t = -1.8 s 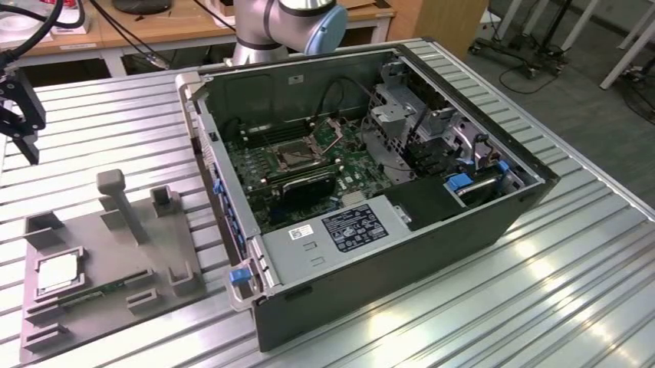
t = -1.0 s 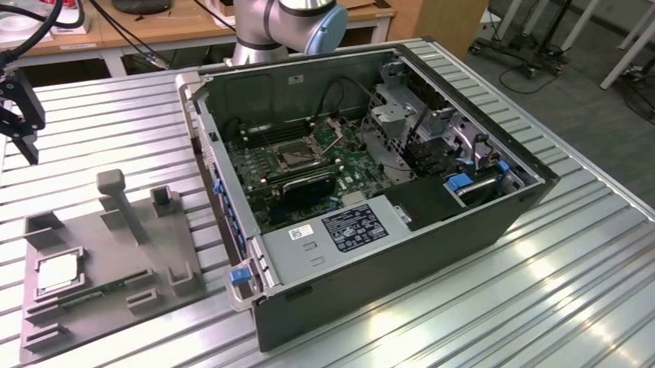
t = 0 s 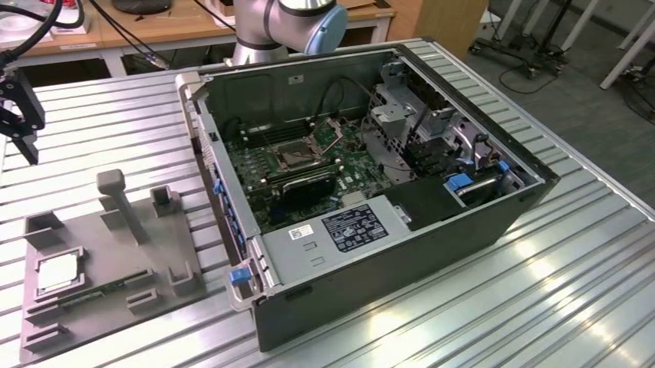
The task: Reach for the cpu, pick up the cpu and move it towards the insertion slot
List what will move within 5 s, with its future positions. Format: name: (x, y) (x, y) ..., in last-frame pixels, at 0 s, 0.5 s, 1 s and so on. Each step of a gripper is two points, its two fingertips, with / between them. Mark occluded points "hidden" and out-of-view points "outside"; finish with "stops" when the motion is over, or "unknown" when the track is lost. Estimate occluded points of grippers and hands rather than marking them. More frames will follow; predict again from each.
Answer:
black two-finger gripper: (34, 164)/(0, 174) (35, 164)/(0, 174) (36, 164)/(0, 174) (37, 164)/(0, 175) (38, 168)/(0, 180) (37, 176)/(0, 188) (37, 183)/(0, 195) (37, 191)/(0, 203) (41, 196)/(0, 209) (44, 201)/(0, 213) (45, 203)/(0, 215)

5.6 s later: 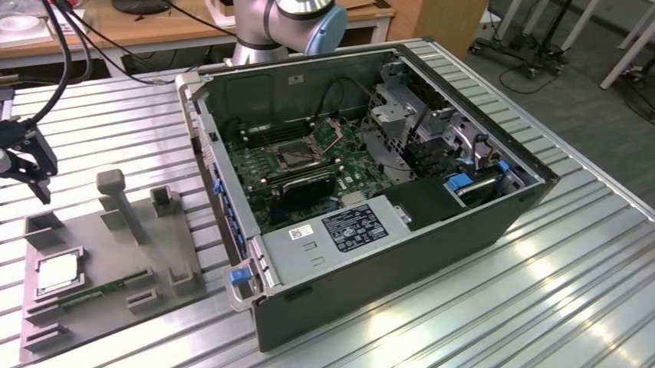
black two-finger gripper: (46, 203)/(0, 216) (47, 205)/(0, 218) (49, 206)/(0, 219) (50, 208)/(0, 221) (51, 209)/(0, 223) (51, 210)/(0, 223) (51, 210)/(0, 223) (52, 210)/(0, 224) (53, 212)/(0, 225) (55, 214)/(0, 228) (57, 217)/(0, 231)

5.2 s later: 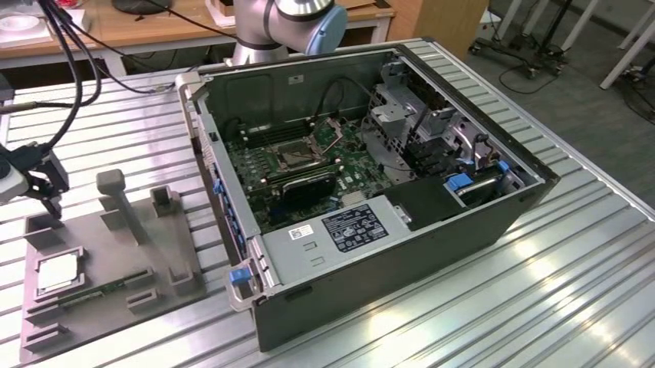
black two-finger gripper: (57, 219)/(0, 232) (60, 228)/(4, 239) (63, 234)/(6, 245) (64, 238)/(8, 250) (65, 240)/(9, 253) (67, 242)/(11, 255) (68, 244)/(12, 257) (69, 246)/(13, 260) (71, 250)/(16, 263) stops

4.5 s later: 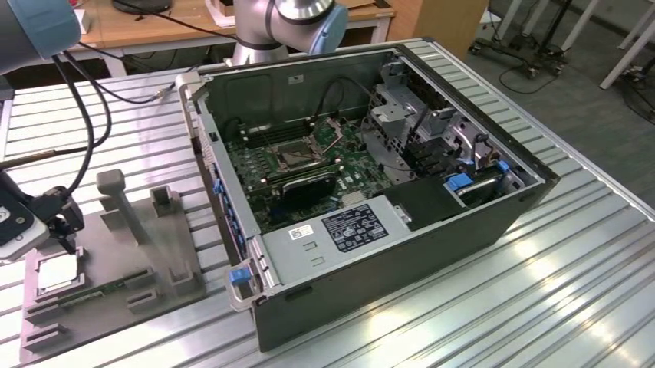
black two-finger gripper: (73, 254)/(18, 267) (73, 254)/(18, 267) (73, 254)/(19, 267) (74, 256)/(19, 269) (76, 258)/(21, 271) (79, 261)/(24, 274) (83, 263)/(27, 277) (86, 265)/(30, 280) stops

